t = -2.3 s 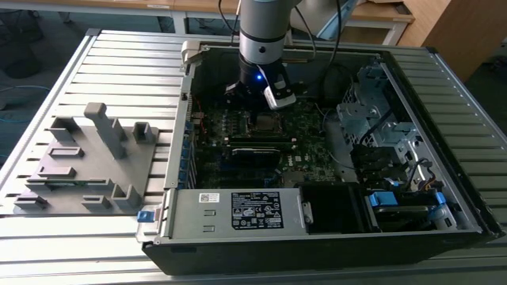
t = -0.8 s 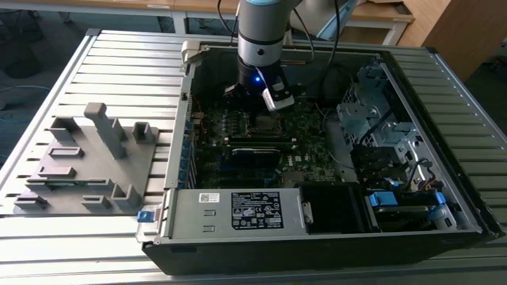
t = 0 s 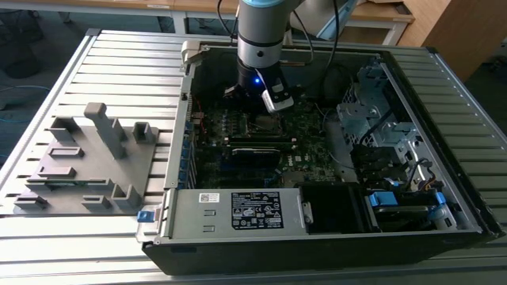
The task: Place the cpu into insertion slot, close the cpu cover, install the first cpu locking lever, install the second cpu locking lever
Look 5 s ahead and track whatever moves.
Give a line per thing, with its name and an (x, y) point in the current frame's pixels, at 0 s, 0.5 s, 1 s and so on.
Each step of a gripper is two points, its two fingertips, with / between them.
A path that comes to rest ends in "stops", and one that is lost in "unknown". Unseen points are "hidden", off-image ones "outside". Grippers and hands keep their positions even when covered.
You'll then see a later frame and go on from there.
gripper: (254, 122)/(254, 122) (254, 123)/(253, 123) (254, 122)/(254, 122) (254, 121)/(254, 121) (254, 119)/(254, 119) (255, 119)/(255, 119) (260, 119)/(259, 119) (264, 119)/(264, 119) stops

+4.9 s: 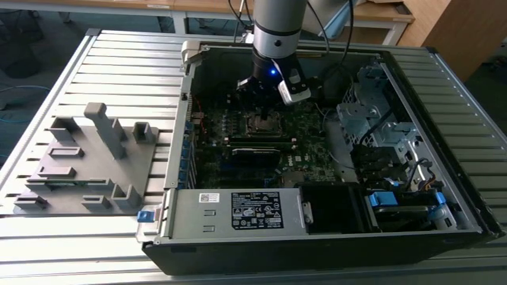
gripper: (265, 117)/(265, 117) (265, 117)/(265, 117) (265, 116)/(265, 116) (265, 116)/(265, 116) (265, 115)/(265, 115) (265, 115)/(265, 115) (266, 109)/(266, 109) (267, 105)/(267, 105) stops

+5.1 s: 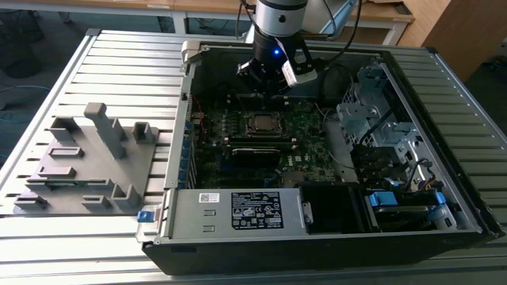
gripper: (267, 105)/(267, 105) (264, 105)/(264, 105) (259, 105)/(258, 105) (254, 106)/(254, 106) (251, 106)/(251, 106) (251, 106)/(251, 106) stops

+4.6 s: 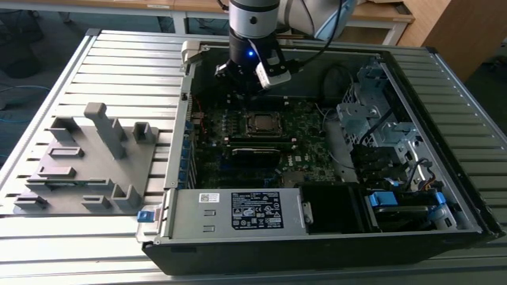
gripper: (249, 107)/(248, 107) (247, 107)/(247, 107) (247, 107)/(247, 107) (245, 107)/(245, 107) (243, 107)/(243, 107) (242, 107)/(242, 107) (240, 107)/(240, 107) (238, 107)/(238, 107) stops

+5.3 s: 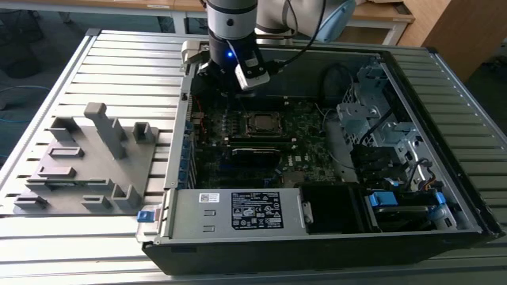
metal CPU locking lever: (241, 103) (241, 103) (241, 103) (241, 103) (241, 103) (241, 103) (241, 103) (241, 103) (242, 102) (247, 102) (252, 102)
gripper: (234, 103)/(234, 103) (234, 101)/(233, 101) (233, 100)/(233, 100) (233, 99)/(233, 99) (232, 96)/(232, 96) (232, 96)/(231, 96) (231, 94)/(231, 94) (231, 94)/(231, 94) (235, 94)/(235, 94) (240, 94)/(240, 94) (245, 94)/(245, 94)

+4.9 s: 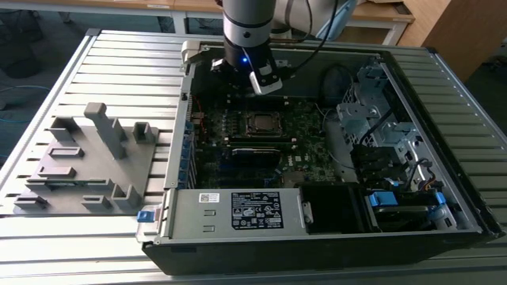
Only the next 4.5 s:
gripper: (244, 94)/(244, 94) (249, 94)/(248, 94) (250, 94)/(250, 94) (250, 94)/(250, 94) (250, 96)/(250, 96) (253, 96)/(253, 96) stops

